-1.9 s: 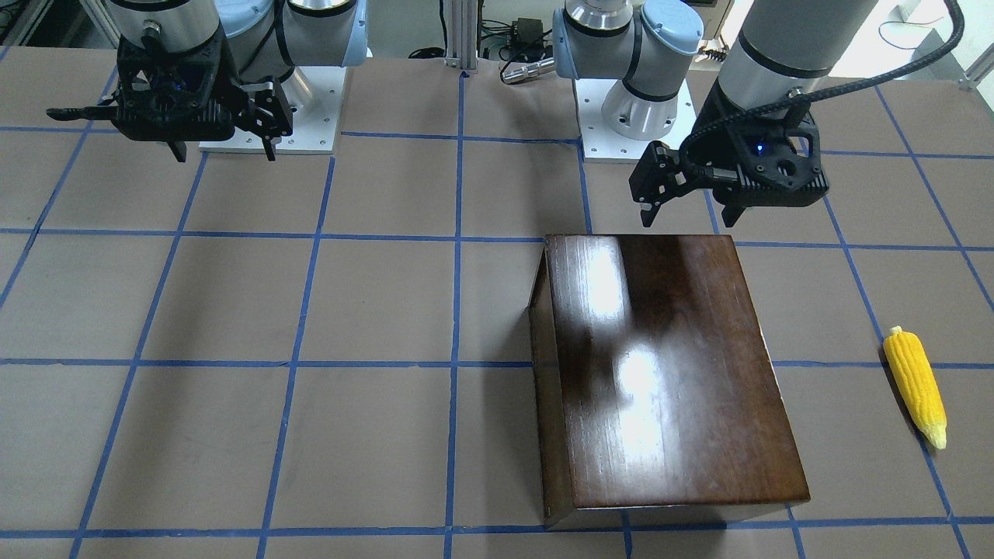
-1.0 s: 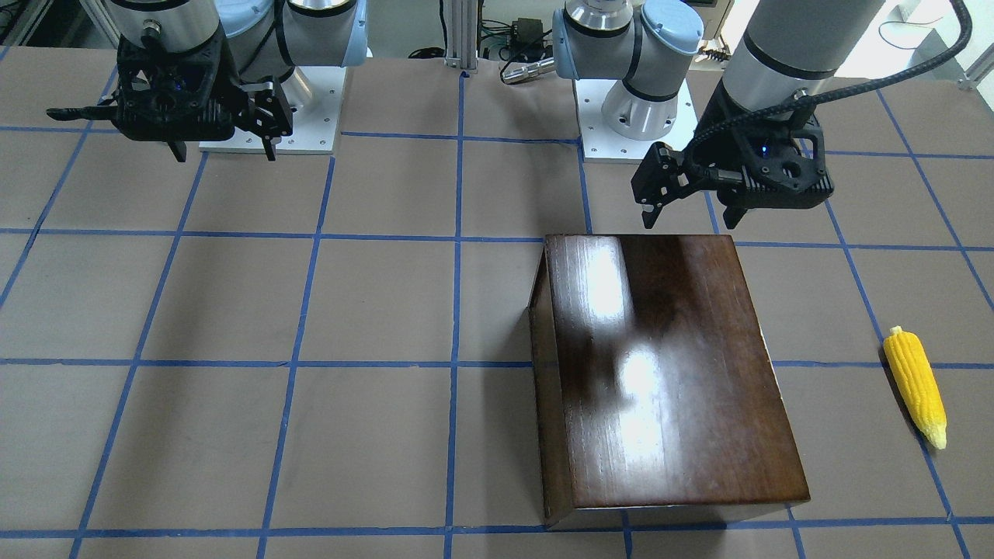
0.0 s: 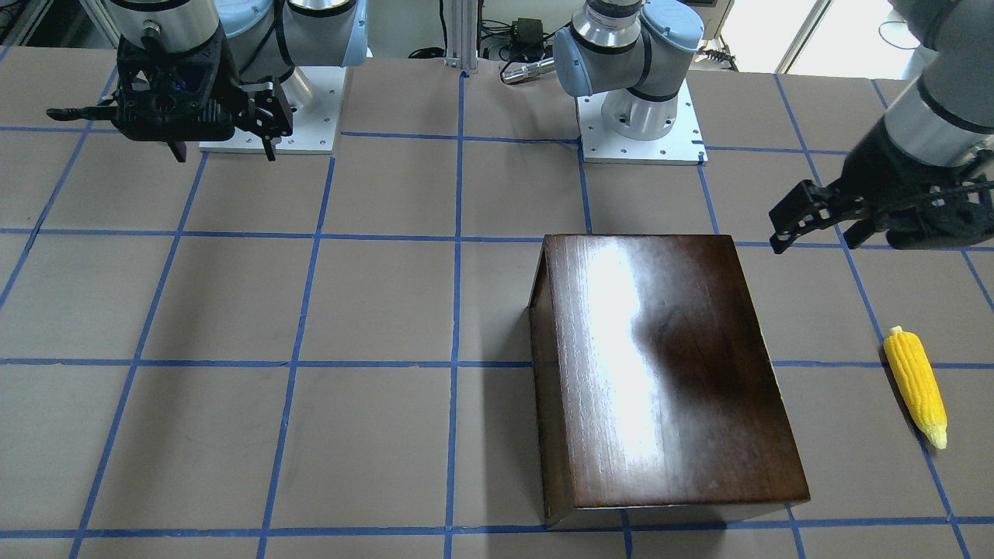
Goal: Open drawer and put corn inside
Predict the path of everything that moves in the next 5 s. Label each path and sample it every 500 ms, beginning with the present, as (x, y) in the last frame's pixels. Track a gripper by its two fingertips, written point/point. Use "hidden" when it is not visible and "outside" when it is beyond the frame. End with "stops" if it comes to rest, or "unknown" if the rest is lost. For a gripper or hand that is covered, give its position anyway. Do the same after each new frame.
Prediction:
light wooden drawer with dark front: hidden hidden hidden hidden hidden hidden hidden hidden (687, 373) (698, 373) (709, 373)
robot's left gripper: (839, 245)/(771, 249) (908, 268)/(846, 272) (890, 316)/(834, 320) (871, 347)/(820, 350) (841, 371)/(794, 361) (823, 377)/(779, 365) (809, 381)/(764, 368) (801, 385)/(758, 373) (795, 387)/(753, 375) (799, 388)/(757, 377) (820, 383)/(777, 374)

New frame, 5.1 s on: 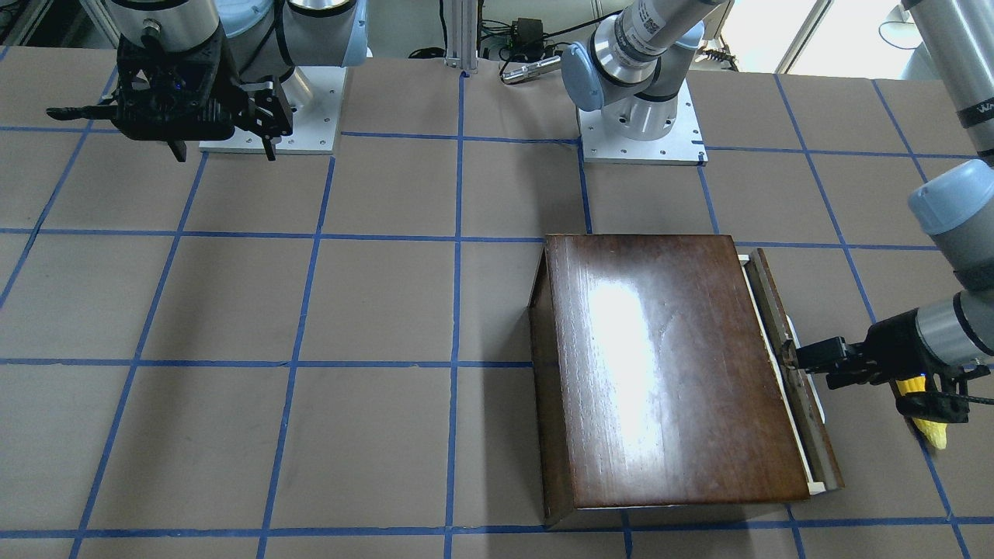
light wooden drawer with dark front: (711, 373) (732, 373) (752, 373) (768, 373) stops
robot's left gripper: (824, 382)/(782, 374) (846, 376)/(806, 370) (861, 371)/(822, 366) (876, 367)/(837, 361) (890, 363)/(850, 357) (947, 346)/(897, 342) (984, 348)/(929, 346) (962, 368)/(910, 365) (937, 374)/(888, 371) (928, 376)/(881, 373) (926, 378)/(882, 376)

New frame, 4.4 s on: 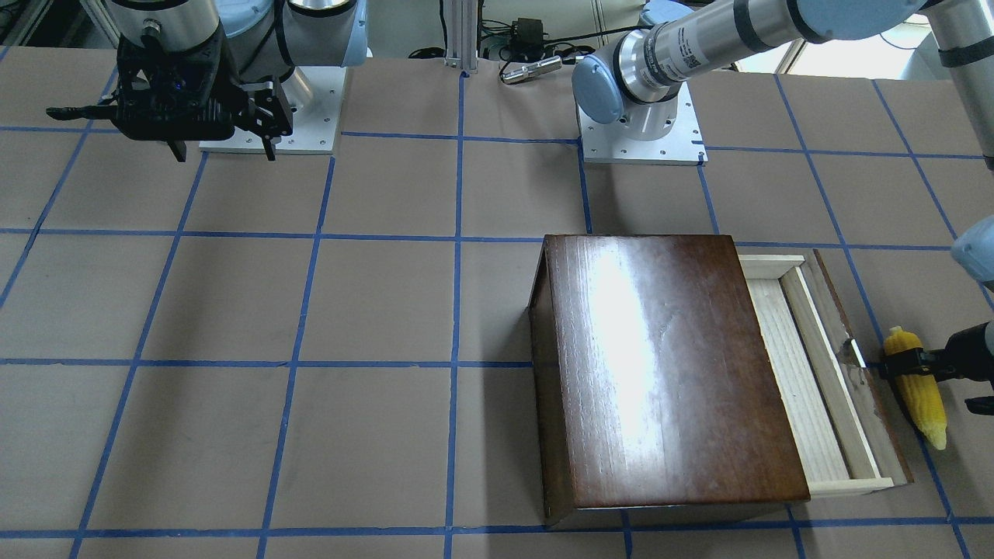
yellow corn cob: (916, 387) (918, 387) (919, 387) (924, 385) (933, 382) (931, 376) (905, 364) (880, 351) (853, 353) (827, 358) (803, 362)
robot's left gripper: (929, 376)/(882, 373) (926, 378)/(881, 375) (912, 379)/(888, 378) (912, 379)/(888, 378) (904, 379)/(897, 378) (914, 373)/(911, 373) (910, 355)/(907, 355) (850, 347)/(847, 347) (807, 352)/(804, 352) (824, 349)/(790, 349) (845, 344)/(782, 344)

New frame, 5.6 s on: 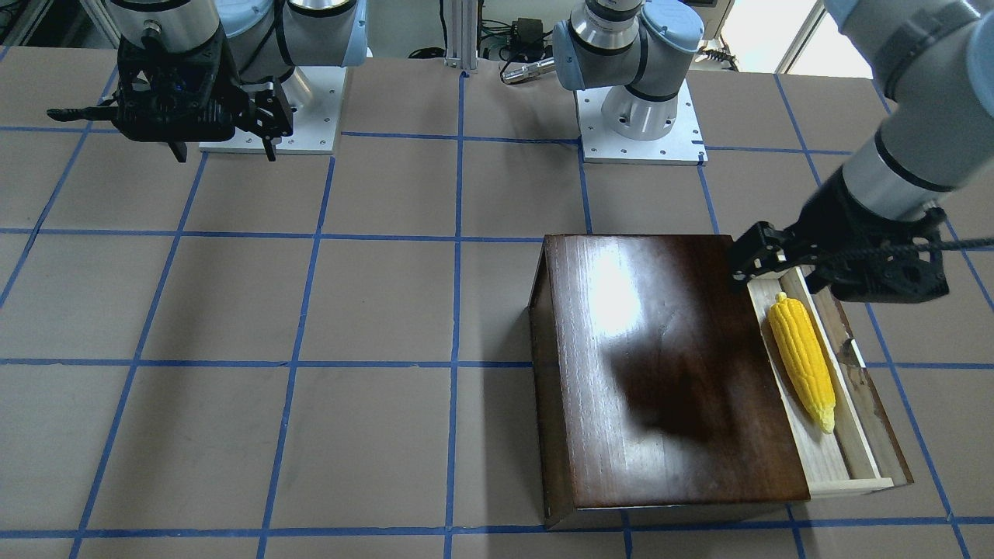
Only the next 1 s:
robot's left gripper: (803, 288)/(732, 287) (725, 225)/(650, 220) (715, 212)/(640, 206)

